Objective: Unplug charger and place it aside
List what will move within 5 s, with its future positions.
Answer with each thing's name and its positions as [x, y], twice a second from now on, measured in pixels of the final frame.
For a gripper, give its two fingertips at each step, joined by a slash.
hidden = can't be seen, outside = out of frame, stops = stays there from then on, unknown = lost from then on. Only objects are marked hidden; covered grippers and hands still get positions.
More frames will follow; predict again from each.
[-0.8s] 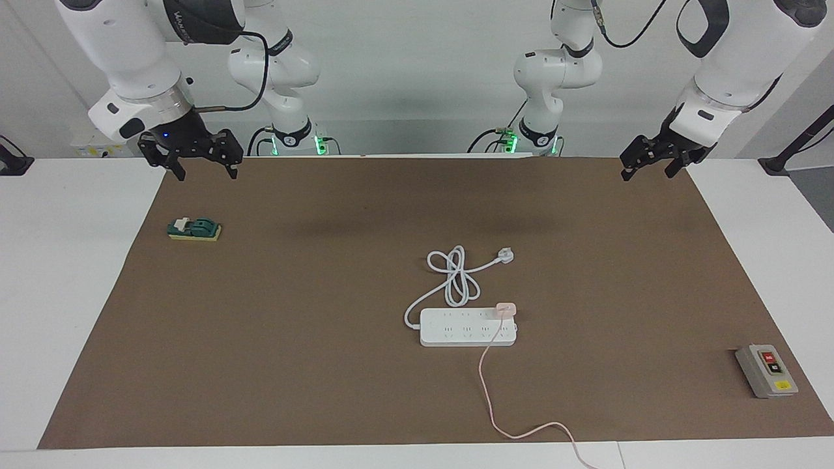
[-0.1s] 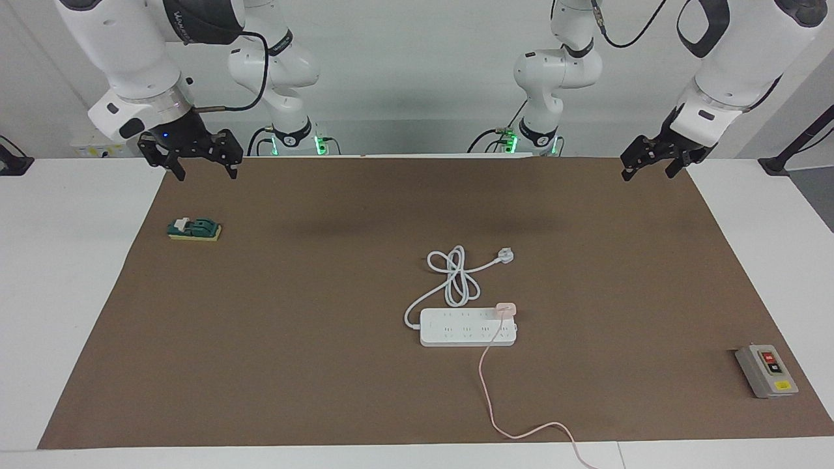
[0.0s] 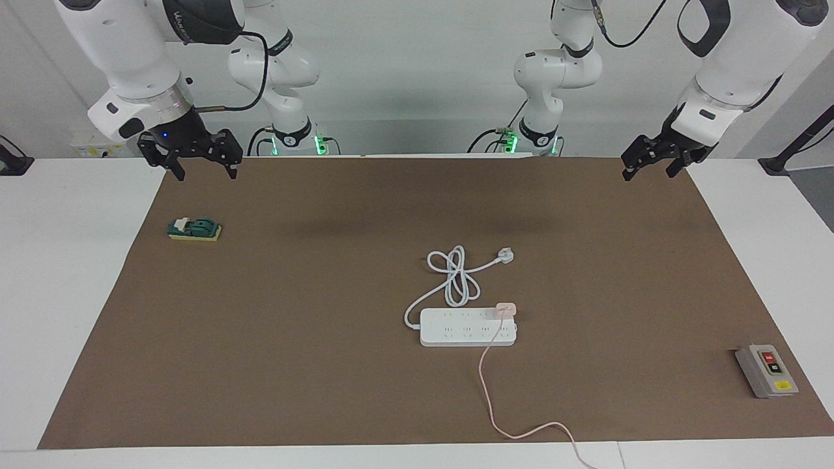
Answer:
robot's left gripper: [629, 177]/[669, 173] [639, 178]/[677, 170] [631, 204]/[651, 182] [590, 272]/[590, 239] [548, 312]/[541, 277] [532, 327]/[522, 292] [519, 327]/[512, 292] [513, 328]/[506, 294] [507, 322]/[503, 303] stops
robot's right gripper: [185, 176]/[232, 175] [194, 174]/[239, 175] [309, 199]/[332, 221] [375, 238]/[380, 273] [415, 275]/[418, 312] [434, 298]/[437, 335] [441, 303]/[446, 339] [438, 300]/[445, 336] [437, 303]/[444, 339] stops

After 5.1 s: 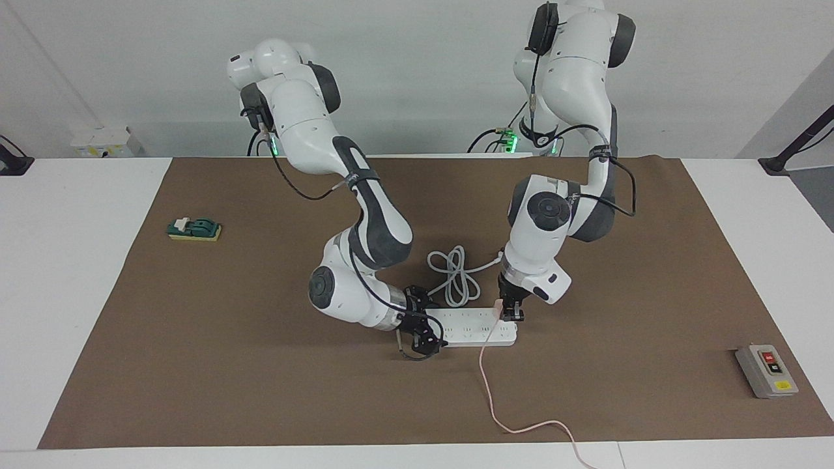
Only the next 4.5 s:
pink charger: [502, 307] [515, 304] [586, 274] [634, 258] [646, 262] [627, 278] stops
robot's left gripper: [505, 318]/[504, 308] [517, 316]/[515, 305] [597, 282]/[595, 271] [660, 263]/[661, 253] [662, 261]/[667, 241] [671, 261]/[690, 237] [665, 224]/[698, 210] [640, 179]/[680, 173] [639, 182]/[681, 178] [628, 190]/[670, 187]
robot's right gripper: [438, 310]/[445, 343] [438, 310]/[445, 343] [438, 310]/[445, 343] [433, 306]/[440, 342] [382, 274]/[391, 312] [265, 216]/[299, 233] [178, 182]/[228, 182] [176, 165]/[224, 165] stops

